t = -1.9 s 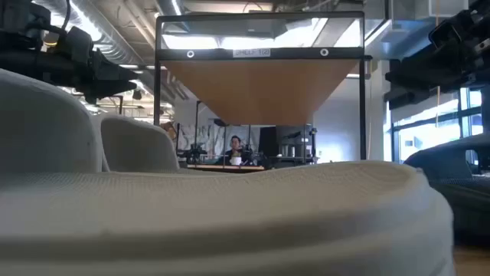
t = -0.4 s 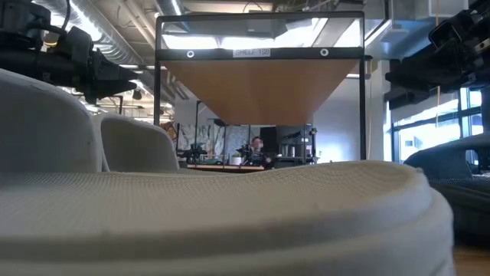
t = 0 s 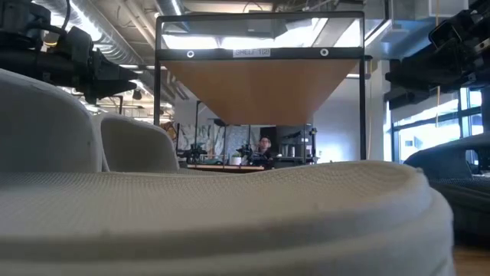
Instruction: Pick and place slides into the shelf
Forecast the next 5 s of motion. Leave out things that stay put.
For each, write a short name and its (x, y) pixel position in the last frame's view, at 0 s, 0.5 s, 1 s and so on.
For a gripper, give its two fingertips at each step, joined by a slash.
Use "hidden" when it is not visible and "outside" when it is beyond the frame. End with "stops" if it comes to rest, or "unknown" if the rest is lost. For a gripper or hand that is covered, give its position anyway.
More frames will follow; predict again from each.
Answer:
robot's right gripper: (394, 70)/(386, 77) (394, 70)/(386, 77) (394, 70)/(386, 77) (394, 70)/(386, 77) (394, 70)/(386, 77) (393, 66)/(386, 78) (397, 59)/(390, 72) (397, 59)/(388, 69) (387, 27)/(375, 36) (447, 37)/(420, 54) outside/(483, 146)

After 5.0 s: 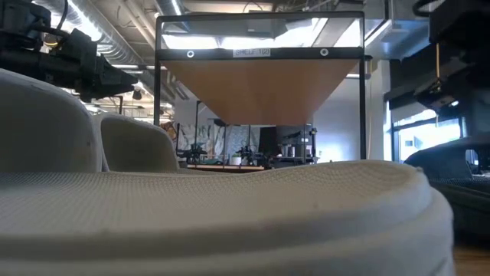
black slide sandal: (458, 188) (458, 188) (458, 188) (456, 185) (457, 177) (449, 165) (400, 140) (353, 129) (335, 150) (299, 160) (288, 164)
wooden shelf with black frame: (260, 95) (260, 95) (260, 95) (260, 95) (260, 95) (260, 95) (257, 95) (245, 94) stops
robot's right gripper: outside/(483, 146) (488, 175)/(455, 172) (471, 164)/(444, 162) (455, 162)/(452, 162) (480, 163)/(479, 163) (451, 135)/(451, 135) (396, 126)/(396, 126) (350, 115)/(350, 115) (328, 135)/(328, 135) (304, 154)/(304, 154) (298, 161)/(299, 160)

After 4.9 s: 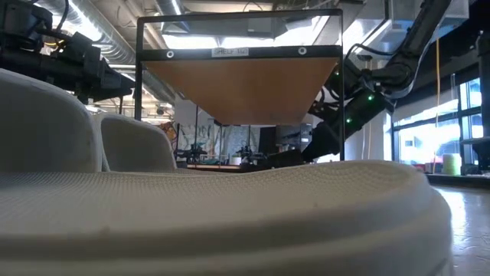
black slide sandal: (288, 164) (288, 164) (288, 164) (288, 164) (286, 164) (276, 164) (265, 164) (259, 164) stops
robot's right gripper: (297, 161)/(297, 161) (297, 160)/(299, 158) (305, 162)/(308, 158) (349, 152)/(351, 151) (374, 169)/(373, 168) (344, 175)/(345, 173) (329, 180)/(331, 178) (356, 147)/(354, 149) (438, 123)/(418, 138) outside outside

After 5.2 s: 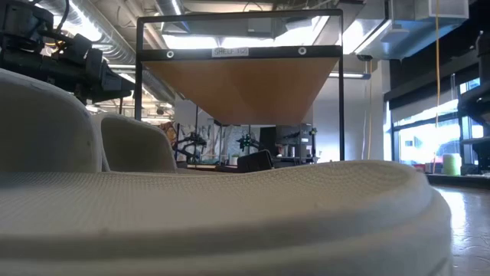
robot's right gripper: outside outside outside outside outside outside (435, 105)/(435, 105) (406, 101)/(406, 101) (400, 108)/(400, 108) (389, 116)/(389, 116) (418, 99)/(417, 100)

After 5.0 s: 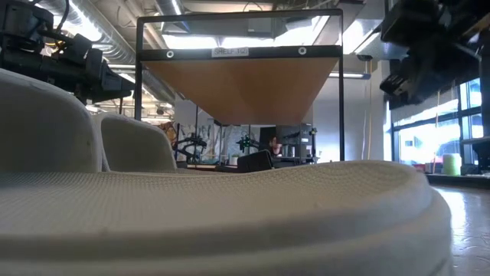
black slide sandal: hidden hidden hidden hidden hidden hidden hidden (464, 115) (436, 121) (390, 130) (341, 141)
robot's right gripper: (418, 99)/(417, 100) (446, 72)/(439, 76) outside/(442, 86) outside outside outside outside outside (441, 110)/(439, 111) (366, 127)/(366, 127) (321, 134)/(321, 134)

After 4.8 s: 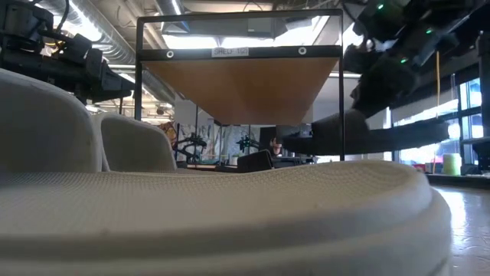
black slide sandal: (362, 136) (310, 150) (266, 161) (261, 163) stops
wooden shelf with black frame: (243, 94) (240, 94) (234, 94) (225, 95) stops
robot's left gripper: (132, 94)/(137, 88) (132, 94)/(137, 88) (132, 94)/(137, 88) (132, 94)/(137, 88) (132, 94)/(137, 88) (132, 94)/(137, 88) (133, 92)/(137, 86) (137, 77)/(131, 64) (126, 37)/(109, 25) outside outside
robot's right gripper: (340, 128)/(340, 129) (301, 150)/(301, 150) (274, 160)/(274, 160) (270, 159)/(270, 158) (275, 154)/(276, 154) (316, 139)/(316, 140) (370, 94)/(364, 101) (398, 15)/(381, 33) outside/(389, 2) (370, 10)/(358, 24) (375, 28)/(362, 40)

